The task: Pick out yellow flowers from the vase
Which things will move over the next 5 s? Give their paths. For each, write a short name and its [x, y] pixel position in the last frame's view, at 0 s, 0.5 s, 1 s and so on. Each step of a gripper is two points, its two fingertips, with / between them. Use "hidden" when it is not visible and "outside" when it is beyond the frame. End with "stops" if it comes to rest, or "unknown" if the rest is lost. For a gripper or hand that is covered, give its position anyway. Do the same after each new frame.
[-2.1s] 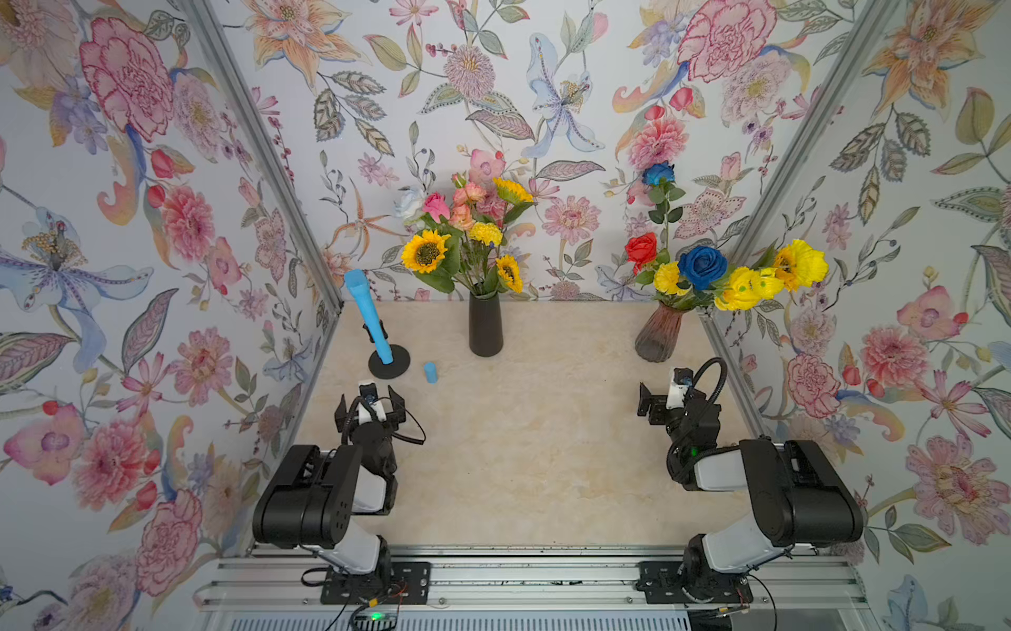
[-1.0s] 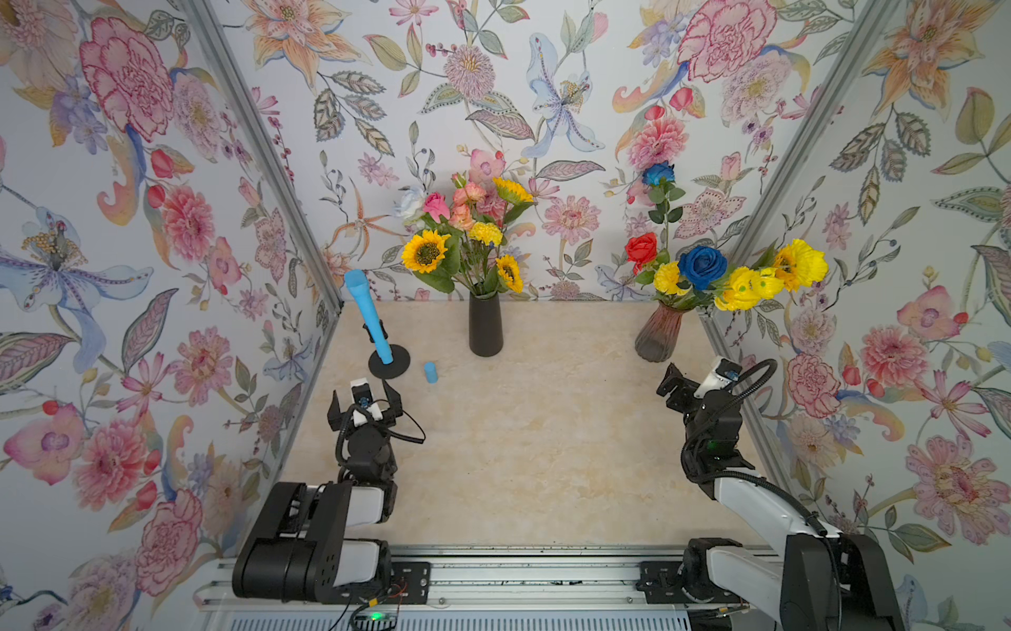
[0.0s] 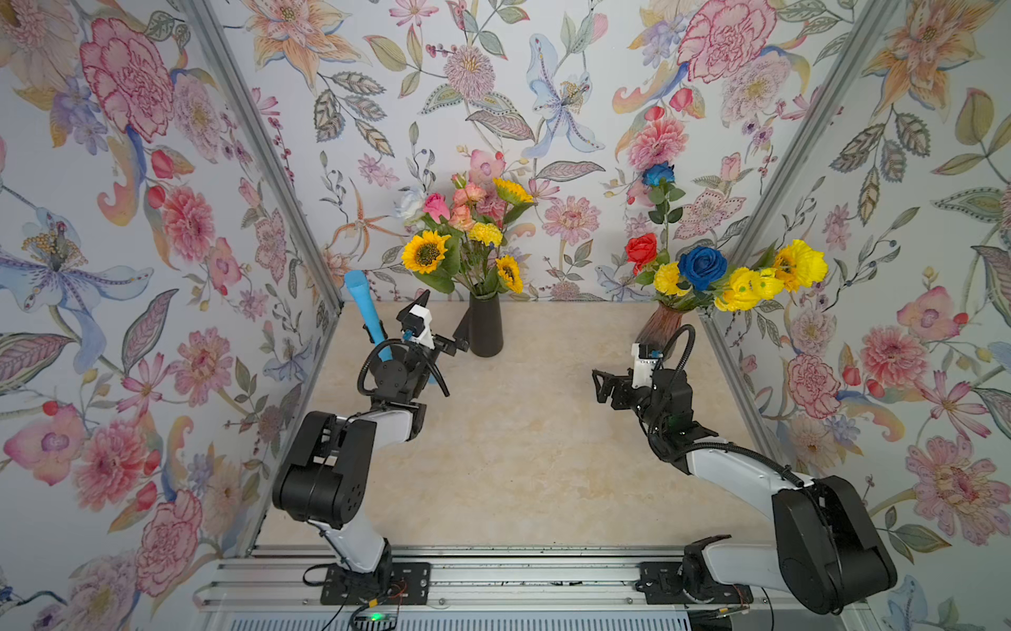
large sunflower: [438, 265] [435, 259] [441, 260] [439, 259] [433, 265] [441, 257] [451, 248] [462, 226] [494, 223] [523, 267] [550, 311]
robot's left gripper: [432, 292]/[471, 308] [441, 278]/[479, 287] [437, 276]/[472, 276] [444, 267]/[468, 266] [453, 279]/[464, 279] [464, 273]/[466, 273] [466, 269]/[467, 269] [481, 240]/[482, 241] [499, 242]/[500, 242] [541, 307]/[542, 307] [561, 347]/[561, 347]
robot's right gripper: [594, 372]/[629, 371] [594, 372]/[628, 371] [591, 374]/[625, 372] [590, 374]/[624, 372] [588, 374]/[623, 372] [588, 375]/[622, 372] [587, 376]/[621, 373] [587, 372]/[621, 368] [591, 374]/[624, 362] [584, 384]/[613, 363] [565, 393]/[586, 373]

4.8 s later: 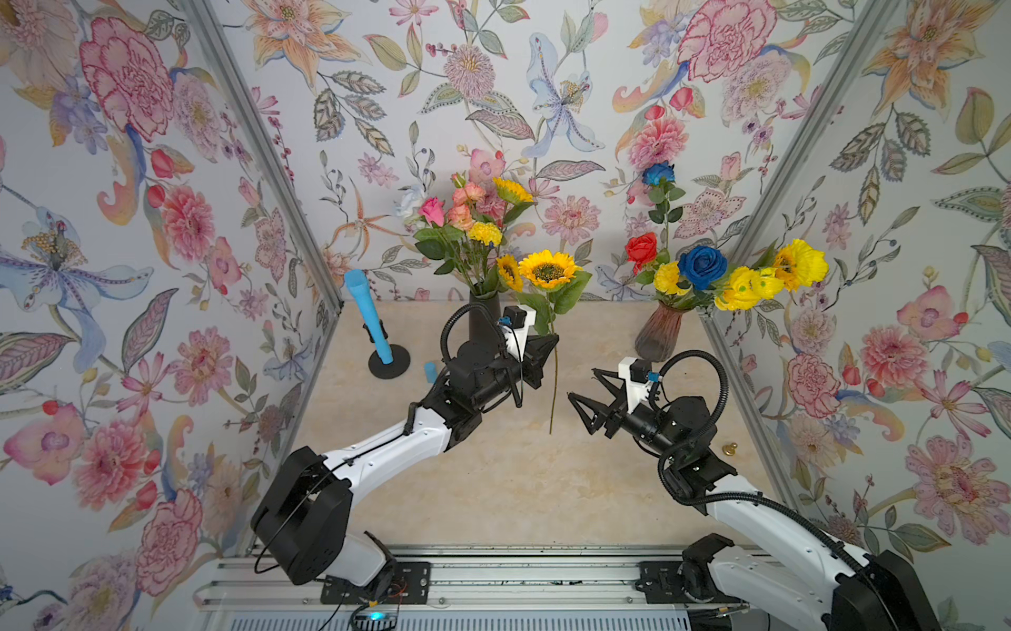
large sunflower: [550, 304] [550, 320] [551, 336] [554, 348] [557, 359] [561, 371] stops
robot's left gripper: [558, 338]/[559, 339] [562, 360]/[563, 360] [558, 363]/[563, 365] [520, 356]/[555, 374] [479, 364]/[519, 375] [452, 374]/[495, 379] [450, 375]/[493, 379] [449, 372]/[493, 378] [453, 365]/[497, 373] [437, 370]/[482, 376] [419, 372]/[464, 373]
robot's right gripper: [570, 395]/[595, 372] [558, 391]/[573, 378] [553, 387]/[554, 386] [560, 368]/[562, 368] [567, 376]/[568, 376] [566, 398]/[567, 397] [563, 398]/[569, 397] [559, 387]/[579, 384] [549, 381]/[580, 375] [499, 333]/[524, 329] [472, 297]/[497, 303]

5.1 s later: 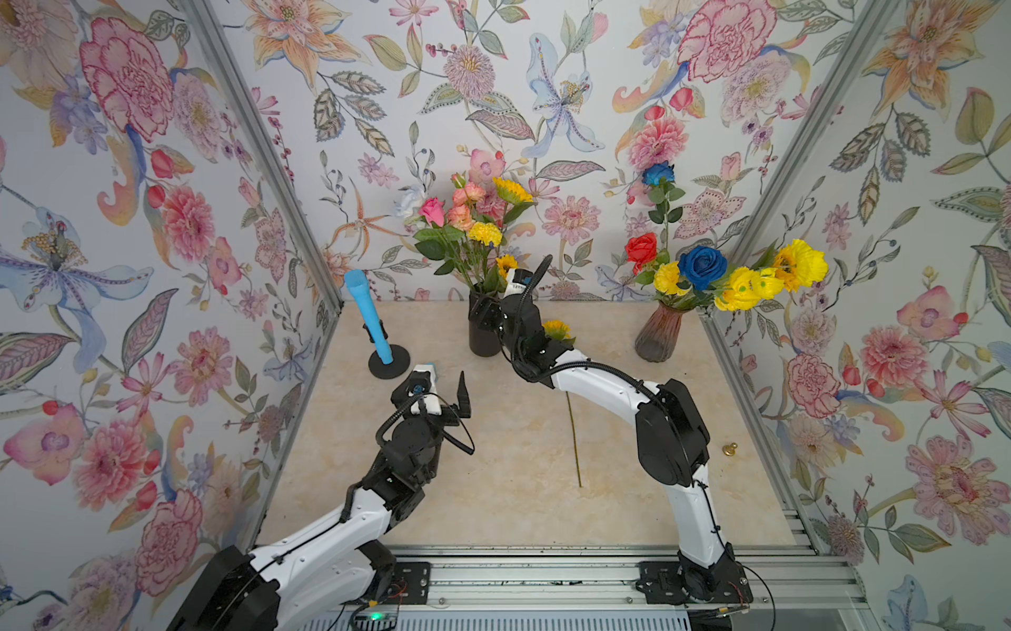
small sunflower: [502, 281] [502, 281] [501, 279] [501, 279] [504, 282] [509, 286] [509, 281] [515, 266] [519, 279] [522, 296] [542, 310]
robot's left gripper: [417, 372]/[462, 373] [415, 374]/[459, 374] [415, 374]/[460, 375] [414, 374]/[459, 375] [413, 374]/[458, 374] [413, 374]/[458, 374] [413, 374]/[458, 375] [412, 375]/[457, 376] [413, 374]/[458, 375] [419, 372]/[463, 376] [448, 369]/[488, 379]
robot's right gripper: [470, 293]/[496, 300] [476, 294]/[498, 302] [480, 285]/[500, 293] [482, 281]/[499, 287] [488, 285]/[496, 288] [491, 287]/[492, 287] [492, 280]/[493, 280] [497, 264]/[498, 264] [499, 267]/[500, 267] [526, 285]/[527, 285] [561, 304]/[562, 304]

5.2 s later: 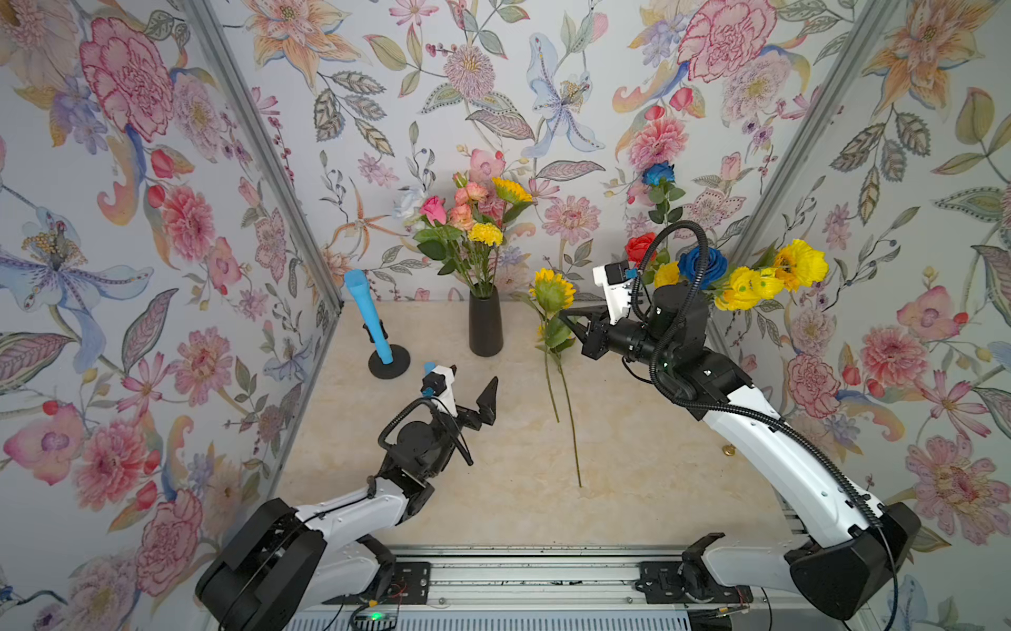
small sunflower: [551, 315] [543, 356] [539, 363] [542, 358] [535, 355] [531, 354] [528, 356] [525, 352] [521, 351] [518, 353] [514, 355]
robot's left gripper: [459, 368]/[497, 379] [493, 364]/[518, 372] [523, 366]/[538, 370] [538, 366]/[546, 365] [546, 375]/[549, 370] [545, 374]/[548, 369] [540, 366]/[541, 363] [538, 361]/[538, 361] [532, 356]/[532, 356] [522, 358]/[523, 358] [521, 361]/[521, 362]
robot's right gripper: [560, 314]/[561, 314] [559, 330]/[560, 330] [555, 341]/[556, 340] [558, 341]/[559, 340] [559, 340]/[559, 339] [554, 343]/[555, 343] [553, 345]/[554, 344] [546, 356]/[547, 355] [538, 369]/[558, 352] [542, 393]/[561, 375] [532, 410]/[549, 393]

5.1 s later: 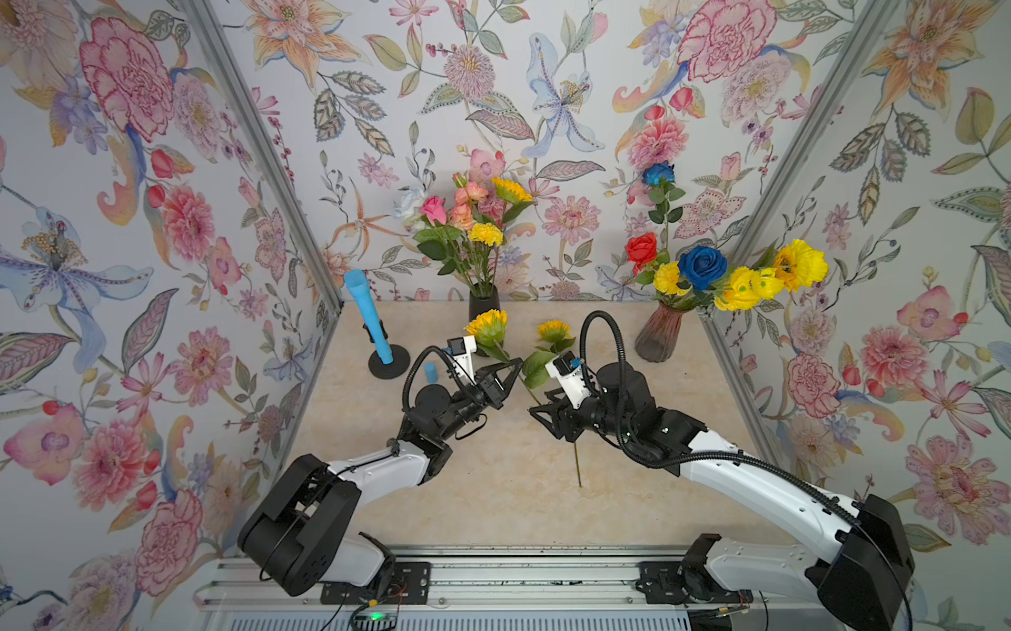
small sunflower: [513, 355] [510, 353] [523, 341] [562, 339] [559, 353] [554, 360] [539, 377] stops
robot's left gripper: [521, 361]/[521, 362] [517, 359]/[518, 359] [499, 359]/[516, 360] [472, 358]/[500, 363] [463, 371]/[493, 374] [457, 373]/[489, 376] [451, 373]/[485, 378] [451, 367]/[486, 374] [471, 315]/[509, 330] [489, 268]/[524, 287] [485, 261]/[515, 274]
robot's right gripper: [531, 411]/[546, 396] [530, 408]/[535, 403] [535, 403]/[537, 402] [569, 388]/[570, 388] [565, 405]/[567, 404] [563, 410]/[571, 408] [559, 406]/[574, 403] [553, 394]/[585, 387] [572, 389]/[608, 385] stops

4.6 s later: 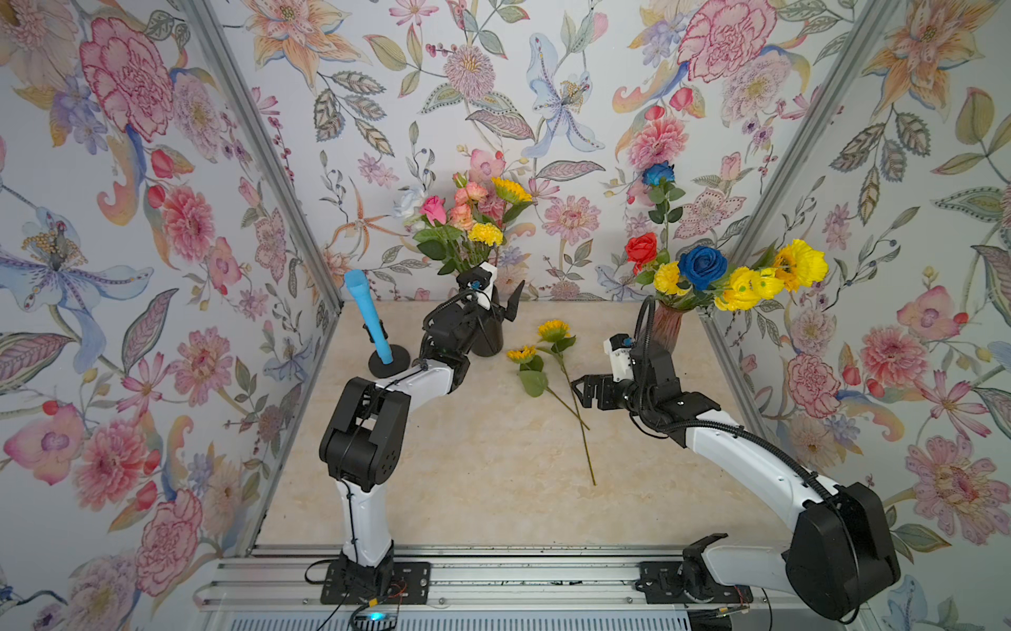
yellow carnation: [485, 252] [485, 252] [485, 252] [485, 252] [485, 253] [484, 248] [485, 230] [505, 215] [513, 272] [515, 326] [526, 349]
robot's left gripper: [488, 262]/[523, 281] [481, 262]/[511, 273] [474, 257]/[502, 263] [483, 257]/[494, 259] [487, 258]/[488, 258] [485, 255]/[486, 255] [485, 234]/[486, 234] [512, 212]/[513, 213] [518, 270]/[519, 271] [521, 338]/[522, 338] [534, 351]/[534, 351]
robot's right gripper: [573, 385]/[607, 383] [571, 386]/[604, 384] [571, 385]/[604, 383] [570, 386]/[603, 384] [570, 385]/[602, 383] [570, 386]/[602, 384] [569, 386]/[600, 384] [569, 386]/[599, 381] [568, 391]/[596, 376] [539, 412]/[564, 389] [535, 410]/[552, 394]

